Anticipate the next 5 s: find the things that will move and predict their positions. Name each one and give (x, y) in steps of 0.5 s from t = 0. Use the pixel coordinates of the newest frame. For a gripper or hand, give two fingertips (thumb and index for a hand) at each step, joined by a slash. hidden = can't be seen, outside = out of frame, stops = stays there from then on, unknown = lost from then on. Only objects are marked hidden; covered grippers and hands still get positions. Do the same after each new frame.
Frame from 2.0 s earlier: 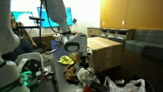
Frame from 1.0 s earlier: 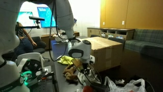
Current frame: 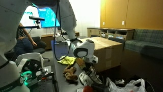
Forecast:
white cloth: (89, 79) (90, 78) (92, 71) (94, 58) (97, 42) (99, 36) (101, 33) (103, 31) (104, 33) (104, 37) (105, 41)
hand on the left: outside outside (13, 16)/(16, 16) (19, 15)/(21, 16) (28, 14)/(30, 15) (32, 16)/(34, 17) (34, 20)/(36, 21) (37, 24)/(39, 25) (33, 23)/(35, 24) (27, 21)/(30, 22) (22, 20)/(25, 21)
gripper: (87, 76)/(85, 74) (88, 74)/(87, 73) (92, 65)/(91, 65) (93, 49)/(92, 48) (97, 25)/(96, 25) (99, 12)/(98, 12) (103, 13)/(102, 14) (103, 16)/(102, 16) (104, 19)/(104, 19) (107, 18)/(102, 20) (109, 19)/(100, 22)

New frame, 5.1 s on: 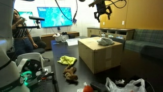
hand on the left: (21, 19)/(24, 20) outside outside outside (5, 24)/(7, 26) (4, 24)/(7, 26) outside outside outside outside outside
hand on the right: (37, 46)/(36, 48) (36, 46)/(35, 48) (35, 46)/(35, 48) (33, 46)/(32, 48) (29, 46)/(28, 48) (28, 45)/(28, 47) (29, 45)/(28, 47) (30, 45)/(29, 47) (30, 44)/(30, 47) stops
gripper: (110, 20)/(100, 23) (105, 34)/(95, 34) (96, 48)/(87, 46) (84, 56)/(78, 51) (79, 58)/(73, 54) (73, 62)/(68, 59) (69, 64)/(65, 60) (65, 67)/(65, 62) (65, 70)/(66, 65) (64, 75)/(67, 69) (64, 75)/(67, 70)

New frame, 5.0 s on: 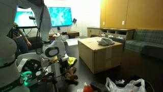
brown plush toy: (70, 74) (70, 73) (71, 72) (75, 70) (81, 65) (87, 56) (91, 42) (93, 27) (93, 23) (93, 26) (93, 31)
hand on the left: outside outside outside outside (7, 16)/(9, 17) (14, 14)/(16, 15) (22, 13)/(24, 14) (29, 18)/(31, 19) (33, 21)/(35, 22) (34, 24)/(36, 25) (34, 27)/(36, 28)
gripper: (64, 75)/(67, 70) (65, 74)/(66, 71) (66, 73)/(66, 72) (68, 70)/(68, 70) (75, 65)/(75, 65) (80, 58)/(80, 58) (85, 43)/(85, 43) (88, 24)/(88, 24) (92, 21)/(92, 21) (91, 26)/(91, 26) (91, 33)/(91, 33)

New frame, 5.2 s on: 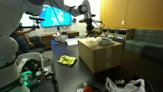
brown plush toy: (93, 33) (93, 38) stops
hand on the left: (34, 28)/(36, 29) (28, 23)/(30, 24) (20, 22)/(22, 23) (13, 22)/(15, 23) (11, 23)/(13, 24) (10, 24)/(12, 26) (9, 25)/(11, 27) (10, 27)/(13, 29) (13, 30)/(15, 32) outside outside
hand on the right: (33, 45)/(32, 47) (33, 45)/(32, 47) (33, 45)/(32, 47) (31, 45)/(31, 47) (30, 45)/(29, 48) (29, 45)/(28, 47) (28, 44)/(28, 46) (29, 44)/(28, 46) (31, 44)/(31, 46) stops
gripper: (91, 34)/(91, 34) (94, 32)/(91, 32) (93, 32)/(86, 32) (87, 39)/(80, 39) (80, 49)/(73, 47) (73, 55)/(67, 52) (70, 56)/(65, 53) (67, 58)/(64, 55) (67, 56)/(64, 53) (66, 55)/(63, 52) (64, 58)/(62, 55)

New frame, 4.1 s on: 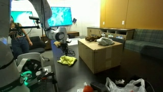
yellow cloth: (67, 61) (67, 61) (68, 61) (68, 61) (69, 61) (70, 60) (72, 55) (73, 46) (80, 37) (88, 33) (93, 32)
hand on the left: (13, 31)/(16, 32) outside outside outside outside outside (9, 22)/(12, 24) (20, 21)/(23, 22) (30, 22)/(32, 22) (33, 23)/(35, 24) (33, 25)/(35, 26)
gripper: (67, 56)/(64, 53) (65, 56)/(63, 53) (64, 59)/(63, 56) (68, 62)/(67, 58) (69, 61)/(68, 59) (70, 59)/(69, 58) (72, 54)/(71, 53) (73, 45)/(72, 44) (80, 32)/(79, 32) (89, 30)/(89, 31) (94, 30)/(93, 30)

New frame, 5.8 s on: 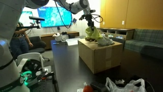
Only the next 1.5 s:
yellow cloth: (93, 33) (92, 40) stops
hand on the left: (33, 24)/(35, 25) (24, 21)/(27, 21) (12, 17)/(15, 18) (4, 16)/(6, 17)
hand on the right: (33, 45)/(32, 47) (32, 45)/(31, 47) (31, 46)/(30, 48) (29, 46)/(28, 48)
gripper: (93, 31)/(92, 31) (94, 30)/(91, 30) (90, 30)/(86, 31) (84, 37)/(80, 37)

